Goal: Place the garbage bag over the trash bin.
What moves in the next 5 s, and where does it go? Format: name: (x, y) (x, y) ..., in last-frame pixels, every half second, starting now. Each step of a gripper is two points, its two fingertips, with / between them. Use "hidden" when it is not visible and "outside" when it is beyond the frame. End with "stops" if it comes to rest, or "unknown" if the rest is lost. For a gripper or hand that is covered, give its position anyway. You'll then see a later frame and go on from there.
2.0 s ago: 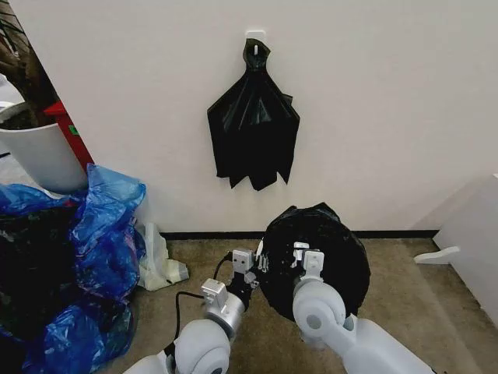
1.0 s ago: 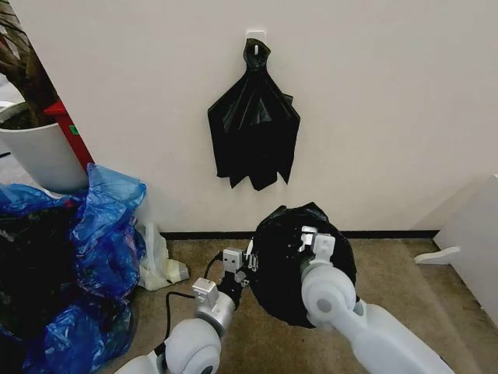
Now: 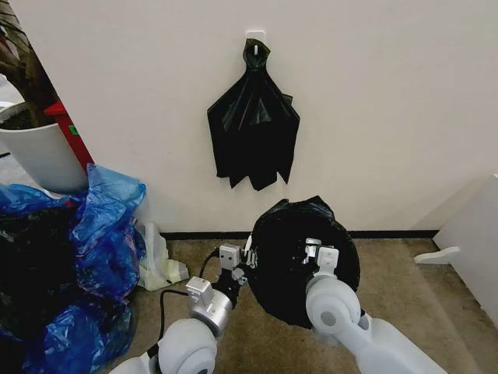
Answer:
black garbage bag: (303, 261) (307, 266) (297, 268) (268, 260) (261, 284) (270, 284) (278, 282) (284, 276) stops
white trash bin: (299, 266) (302, 270) (293, 271) (265, 264) (260, 284) (269, 284) (276, 283) (281, 281) stops
robot's left gripper: (256, 237)/(257, 237) (258, 241)/(259, 241) (251, 245)/(252, 245) (231, 251)/(231, 251) (222, 278)/(222, 278) (236, 283)/(236, 283) (241, 281)/(243, 280) (237, 279)/(252, 274) (210, 263)/(237, 255) (220, 248)/(249, 253) (235, 251)/(262, 250)
robot's right gripper: (299, 251)/(299, 251) (303, 252)/(302, 252) (275, 248)/(275, 248) (287, 238)/(287, 238) (337, 220)/(321, 221) (355, 232)/(318, 232) (353, 234)/(316, 234) (353, 235)/(316, 234) (354, 232)/(317, 230) (352, 234)/(315, 232) (350, 239)/(315, 236)

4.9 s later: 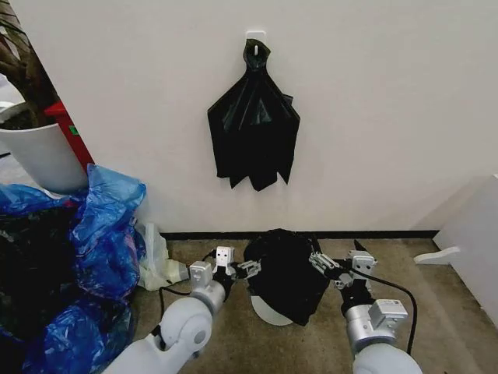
black garbage bag: (287, 274) (287, 274) (287, 274) (287, 274) (289, 274) (290, 275) (292, 276) (292, 279) (292, 281) stops
white trash bin: (283, 280) (283, 280) (283, 280) (284, 280) (285, 280) (288, 282) (289, 284) (289, 285) stops
robot's left gripper: (233, 252)/(260, 253) (237, 262)/(259, 253) (247, 265)/(264, 253) (246, 260)/(260, 248) (251, 256)/(258, 248) (255, 254)/(256, 253) (255, 258)/(257, 256) (252, 260)/(260, 251) (248, 262)/(257, 248) (253, 260)/(257, 252) (256, 257)/(256, 256)
robot's right gripper: (350, 239)/(315, 236) (348, 241)/(314, 239) (349, 244)/(315, 241) (349, 245)/(316, 243) (350, 247)/(316, 244) (349, 249)/(316, 246) (348, 250)/(315, 248) stops

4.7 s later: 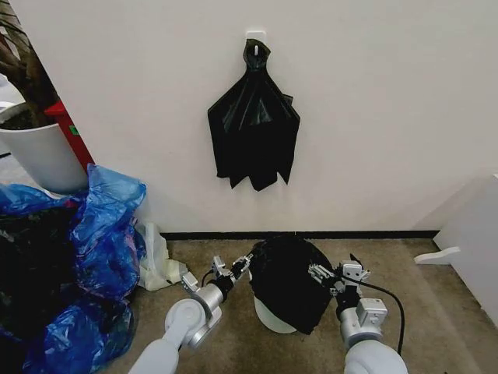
robot's left gripper: (254, 258)/(256, 254) (259, 258)/(259, 257) (257, 262)/(262, 255) (253, 261)/(261, 247) (255, 257)/(259, 250) (257, 258)/(260, 252) (257, 257)/(259, 253) (258, 257)/(259, 256) (256, 254)/(256, 254) (255, 262)/(255, 262) (255, 271)/(255, 271)

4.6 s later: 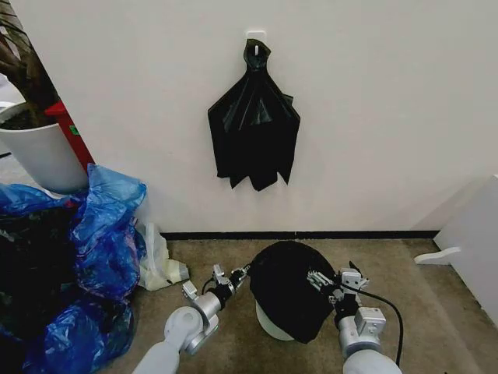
robot's left gripper: (255, 264)/(255, 264) (255, 272)/(255, 272) (254, 277)/(254, 277) (247, 281)/(251, 278) (225, 269)/(236, 263) (215, 235)/(234, 237) (218, 228)/(239, 232) (222, 229)/(242, 232) stops
robot's right gripper: (346, 260)/(313, 257) (345, 261)/(313, 258) (345, 261)/(312, 258) (347, 257)/(314, 253) (348, 266)/(329, 263) (351, 326)/(342, 328) (331, 336)/(326, 338) (326, 330)/(322, 330) (318, 322)/(315, 322) (317, 332)/(317, 332) (318, 342)/(318, 342)

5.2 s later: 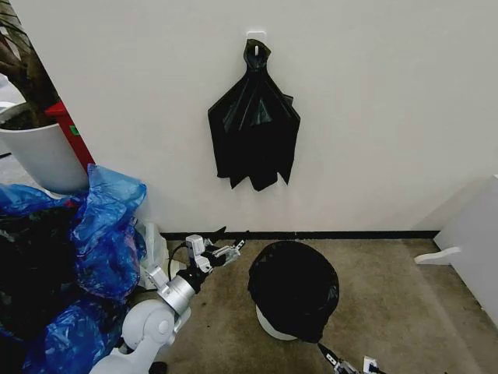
robot's left gripper: (226, 229)/(246, 233) (225, 230)/(245, 233) (228, 232)/(248, 235) (228, 231)/(248, 234) (227, 230)/(247, 233) (227, 230)/(248, 233) (227, 229)/(248, 232) (222, 227)/(242, 229) (199, 221)/(225, 227) (136, 237)/(171, 240) (143, 243)/(180, 247)
robot's right gripper: (320, 346)/(320, 346) (326, 347)/(327, 348) (321, 342)/(322, 340) (316, 335)/(316, 334) (311, 336)/(310, 335) (312, 339)/(312, 339) (311, 348)/(310, 348) (317, 353)/(306, 357) (337, 352)/(316, 363) (425, 285)/(385, 284) (398, 255)/(356, 253)

